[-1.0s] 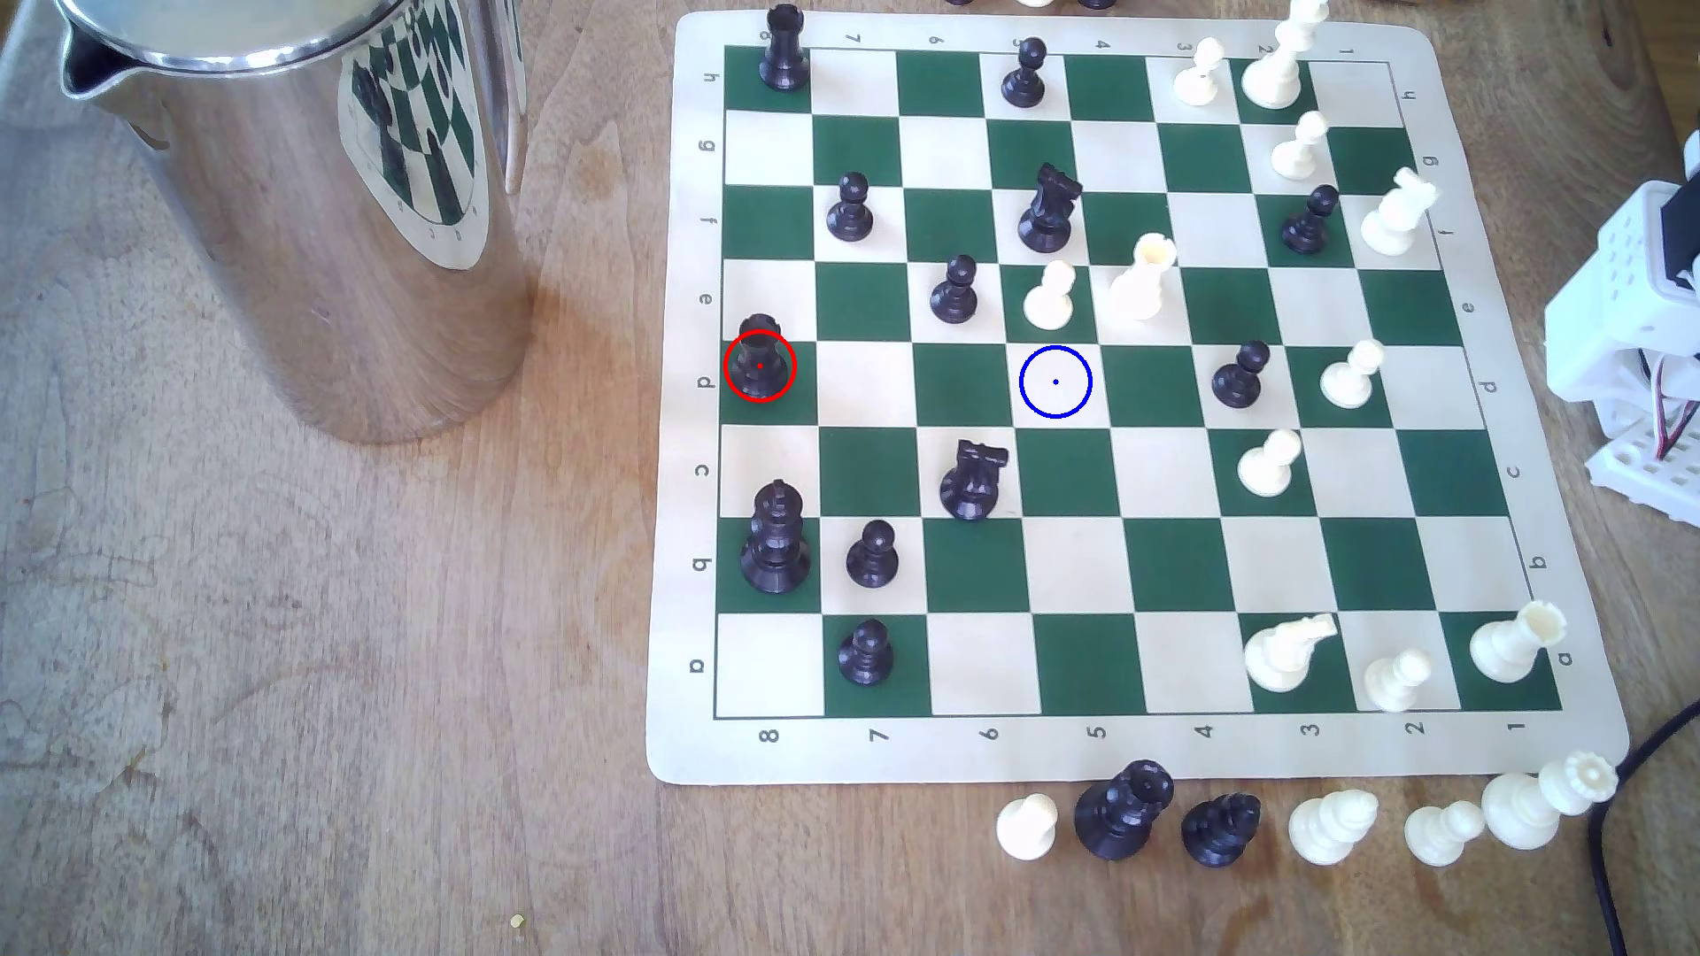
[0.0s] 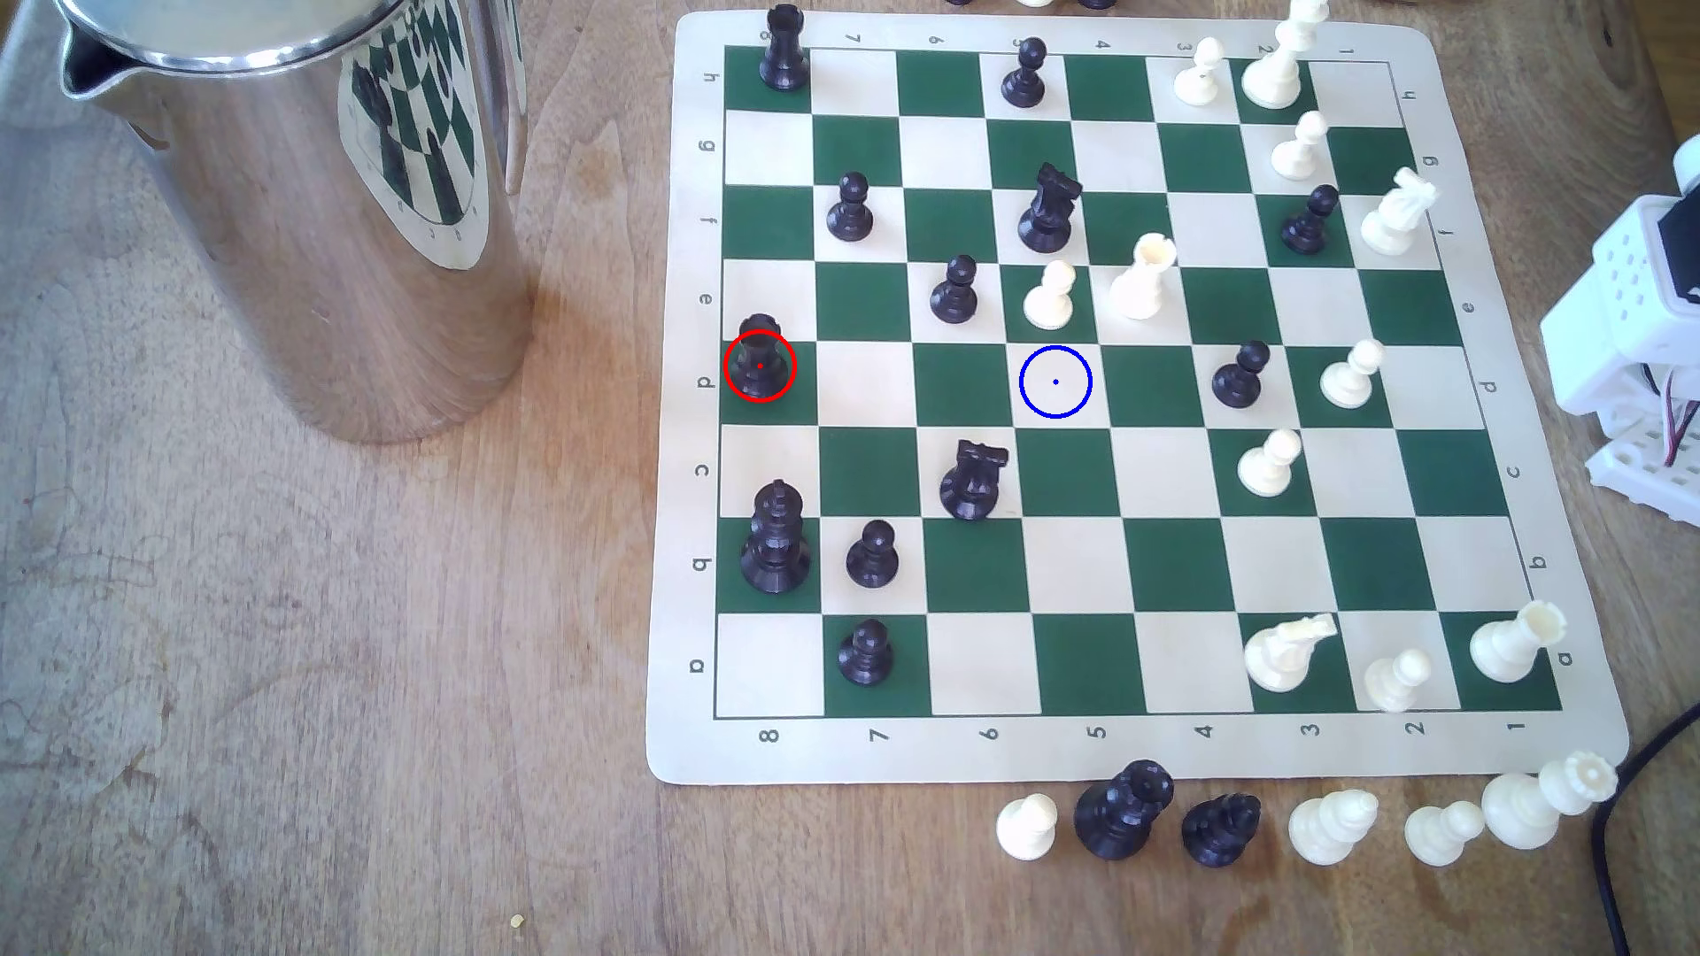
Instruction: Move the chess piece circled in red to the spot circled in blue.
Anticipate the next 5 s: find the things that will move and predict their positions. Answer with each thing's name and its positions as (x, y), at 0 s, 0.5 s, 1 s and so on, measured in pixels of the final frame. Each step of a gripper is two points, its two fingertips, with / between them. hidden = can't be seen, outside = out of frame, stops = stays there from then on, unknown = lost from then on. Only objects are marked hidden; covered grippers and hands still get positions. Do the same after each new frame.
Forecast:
gripper: outside outside (1306, 39)/(1306, 39) (1153, 155)/(1165, 208) (960, 215)/(965, 270) (842, 249)/(841, 312) (807, 296)/(804, 356) (782, 322)/(779, 382) (764, 314)/(759, 374) (745, 312)/(740, 368) (751, 319)/(750, 333)

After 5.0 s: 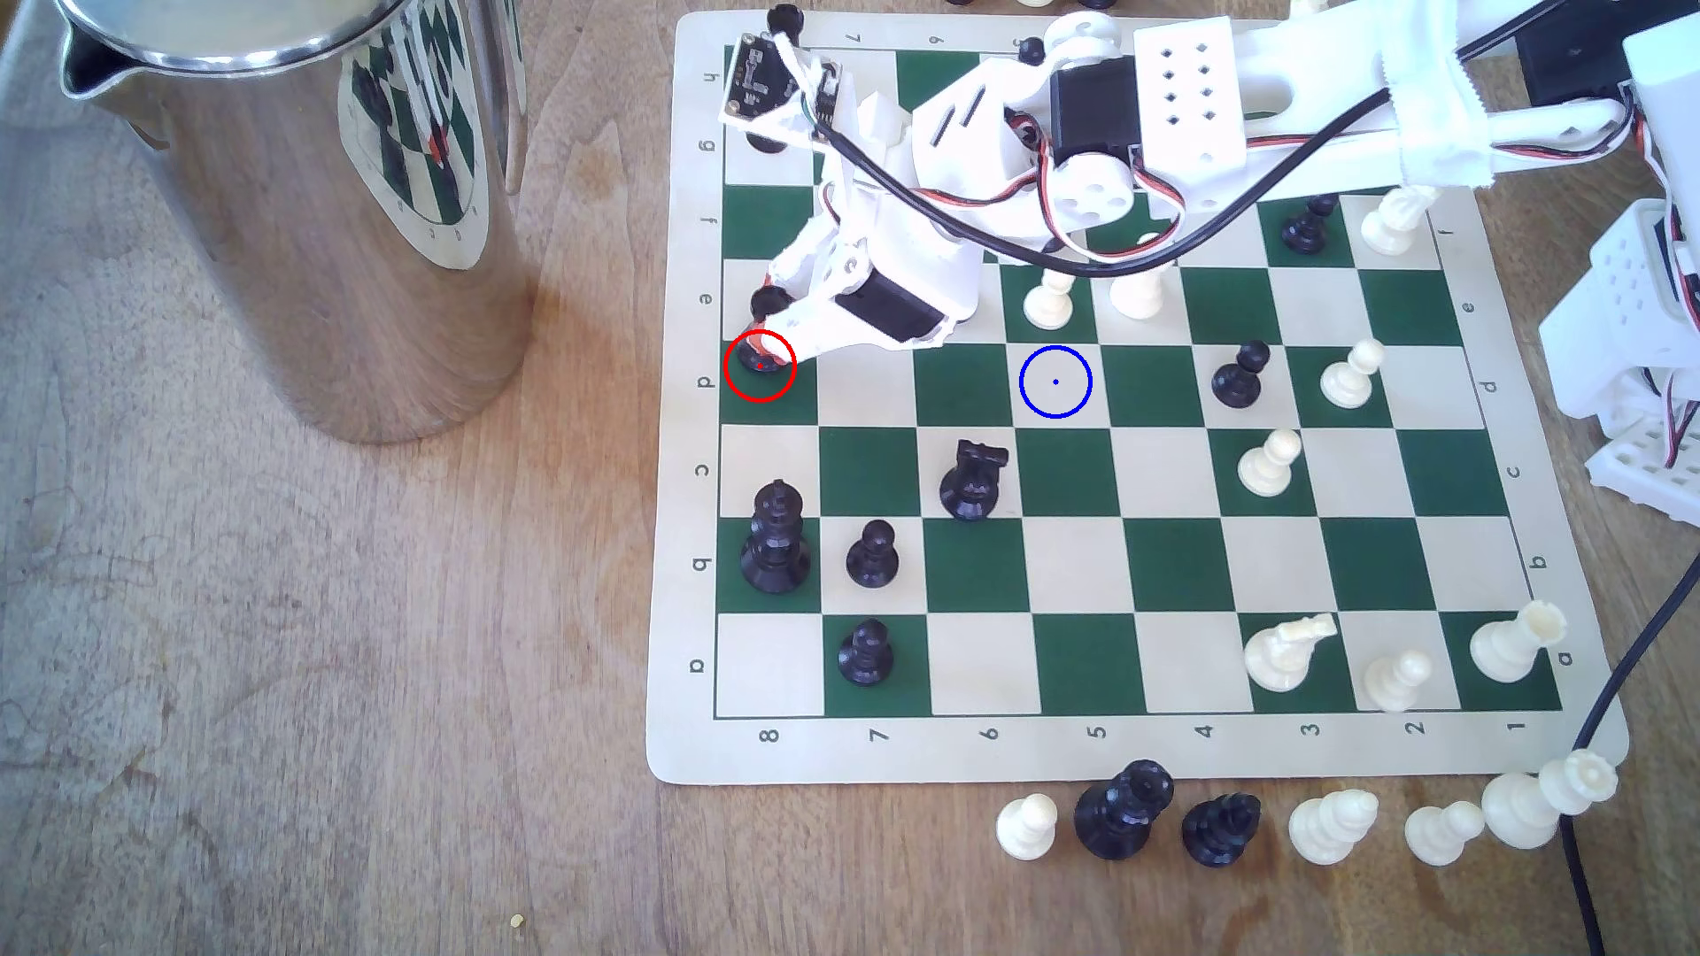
black rook: (768, 332) (800, 289) (852, 252) (975, 253) (1054, 307) (1062, 336) (1061, 344) (1060, 353) (1060, 362) stops
gripper: (751, 319)/(750, 333) (738, 270)/(736, 285) (828, 229)/(826, 244) (973, 250)/(974, 266) (1045, 298)/(1047, 314) (1044, 319)/(1045, 334) (1037, 330)/(1038, 345) (1039, 347)/(1041, 361) (1040, 342)/(1041, 356) (1039, 357)/(1040, 374) (1054, 366)/(1058, 402)

